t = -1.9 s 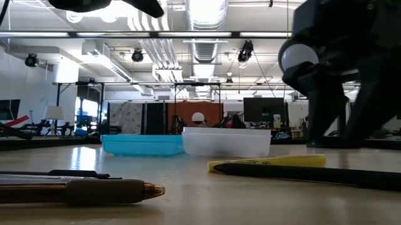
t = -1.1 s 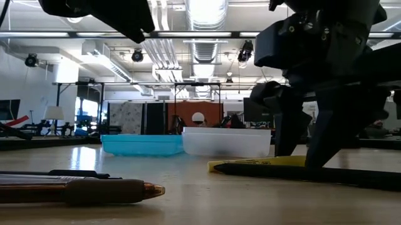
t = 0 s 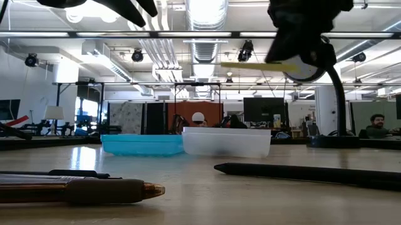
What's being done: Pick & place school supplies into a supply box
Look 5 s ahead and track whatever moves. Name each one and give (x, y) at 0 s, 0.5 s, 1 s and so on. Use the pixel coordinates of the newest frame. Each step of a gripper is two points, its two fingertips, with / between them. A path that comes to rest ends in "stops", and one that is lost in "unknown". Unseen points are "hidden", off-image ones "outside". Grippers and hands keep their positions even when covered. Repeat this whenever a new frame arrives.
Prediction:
yellow highlighter: (260, 66) (247, 107) (231, 148) stops
translucent purple pen: (43, 181) (43, 181) (43, 181) (43, 181) (43, 181) (43, 181) (53, 178) (68, 173) stops
black click pen: (56, 177) (56, 177) (56, 177) (56, 177) (56, 177) (56, 177) (67, 174) (83, 170) stops
robot's left gripper: (147, 24)/(155, 16) (148, 23)/(157, 15) (140, 32)/(150, 25) (47, 73)/(35, 63) outside outside outside outside (234, 72)/(235, 71) (215, 126)/(222, 122) (228, 22)/(238, 12)
robot's right gripper: (268, 67)/(268, 67) (245, 101)/(245, 101) (233, 92)/(244, 106) (314, 82)/(309, 91) (331, 92)/(323, 101) (329, 109)/(323, 114) (329, 114)/(325, 119) (302, 82)/(312, 91) (313, 60)/(323, 73) (337, 70)/(344, 79) (338, 76)/(333, 91)

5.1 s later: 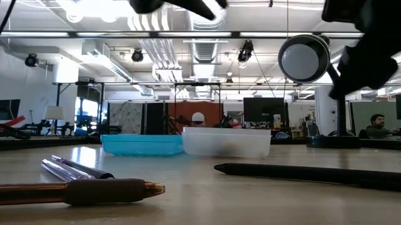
yellow highlighter: (231, 148) (231, 148) (231, 148) (231, 148) (234, 148) (253, 152) stops
orange pen with brown grip: (70, 193) (70, 193) (70, 193) (70, 193) (70, 193) (71, 192) (74, 191) (81, 191) (199, 71) hidden hidden
robot's left gripper: (218, 18)/(227, 9) (140, 14)/(147, 2) (101, 22)/(104, 11) (64, 31)/(66, 19) (45, 47)/(44, 33) outside outside outside (229, 15)/(230, 13) (228, 108)/(230, 107) (218, 82)/(224, 77)
robot's right gripper: (341, 82)/(333, 97) (329, 173)/(323, 169) (308, 201)/(311, 198) (247, 84)/(248, 84) (225, 103)/(234, 108) (242, 67)/(254, 80) (288, 81)/(294, 89) (344, 91)/(343, 94) (352, 69)/(350, 79) (343, 70)/(342, 79) (322, 68)/(315, 78)

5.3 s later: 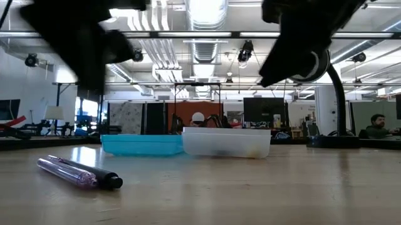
translucent purple pen: (67, 173) (67, 173) (86, 171) (84, 171) (82, 171) (84, 168) (141, 88) (203, 95) (227, 114) hidden hidden
black click pen: (87, 172) (87, 172) (105, 172) (107, 172) (116, 172) (135, 169) (143, 168) stops
robot's left gripper: (106, 94)/(97, 89) (64, 132)/(40, 132) (61, 176)/(37, 182) (87, 146)/(66, 148) (81, 179)/(60, 184) (72, 184)/(69, 184) (120, 108)/(119, 107) (230, 92)/(231, 91) (225, 122)/(232, 117) (168, 84)/(160, 76) (139, 140)/(126, 142)
robot's right gripper: (262, 78)/(263, 86) (241, 95)/(245, 101) (248, 106)/(252, 110) (248, 105)/(252, 110) (254, 110)/(257, 114) (257, 106)/(260, 109) (281, 61)/(290, 66) (305, 61)/(314, 68) (308, 64)/(316, 70) (314, 68)/(316, 72) (310, 83)/(312, 87)

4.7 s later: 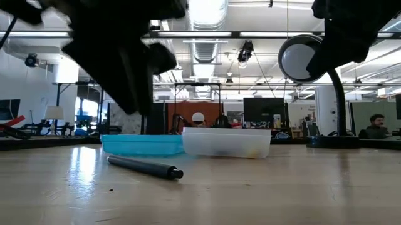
black click pen: (145, 167) (145, 167) (145, 167) (153, 163) hidden hidden hidden hidden hidden hidden hidden
robot's left gripper: (149, 112)/(138, 110) (143, 147)/(131, 150) (134, 167)/(121, 171) (126, 170)/(125, 171) (209, 109)/(210, 108) (230, 118)/(234, 114) (198, 98)/(207, 92) (112, 105)/(122, 102) (87, 151)/(97, 146) (103, 151)/(112, 146) (117, 145)/(126, 140)
robot's right gripper: (308, 71)/(311, 75) (307, 81)/(311, 86) (307, 81)/(311, 86) (307, 81)/(311, 86) (296, 61)/(304, 69) (301, 56)/(308, 63) (316, 69)/(321, 75) (287, 92)/(296, 101) (276, 105)/(276, 105) (243, 107)/(243, 107) (231, 128)/(232, 129)

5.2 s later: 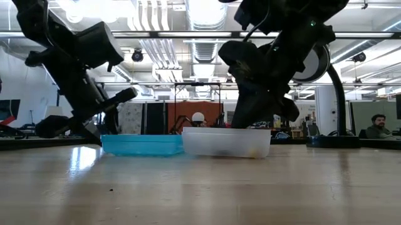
yellow highlighter: (253, 152) (278, 152) (285, 153) (287, 153) (289, 153) (289, 153) (305, 153) (317, 153) (329, 153) (335, 153) (336, 153)
clear supply box with blue lid: (186, 142) (210, 142) (217, 142) (221, 143) (224, 143) (224, 143) (241, 143) (256, 136) (271, 128) (280, 123) (282, 121)
robot's left gripper: (110, 152)/(119, 148) (133, 145)/(141, 140) (159, 118)/(166, 112) (144, 124)/(151, 122) (135, 135)/(142, 131) (136, 152)/(143, 148) (153, 162)/(160, 159) (171, 138)/(178, 134) (200, 109)/(206, 102) (213, 92)/(218, 84) (217, 94)/(222, 85)
robot's right gripper: (233, 130)/(234, 130) (235, 131)/(235, 132) (247, 140)/(247, 140) (248, 141)/(248, 141) (246, 130)/(246, 130) (265, 116)/(266, 116) (269, 141)/(269, 142) (272, 147)/(272, 147) (274, 148)/(274, 148) stops

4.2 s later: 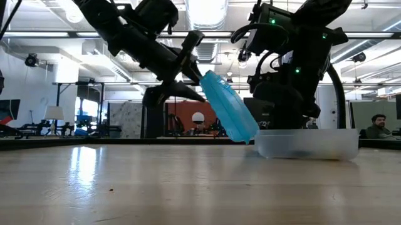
yellow highlighter: (335, 153) (336, 153) (337, 153) (338, 153) (337, 153) (337, 152) (339, 152) (346, 153) (351, 153) stops
clear supply box with blue lid: (278, 124) (281, 122) (283, 121) (286, 119) (288, 117) (290, 114) (293, 113) (297, 115) stops
robot's left gripper: (206, 101)/(212, 93) (215, 91)/(220, 82) (222, 86)/(227, 77) (227, 77)/(231, 67) (232, 79)/(235, 69) (240, 97)/(243, 86) stops
robot's right gripper: (275, 149)/(275, 149) (275, 149)/(275, 149) (276, 148)/(276, 148) (275, 147)/(275, 147) (275, 147)/(275, 147) (276, 147)/(276, 147) (281, 126)/(282, 126) (292, 132)/(293, 132) (293, 117)/(296, 116) (343, 100)/(347, 99) (389, 135)/(389, 133)

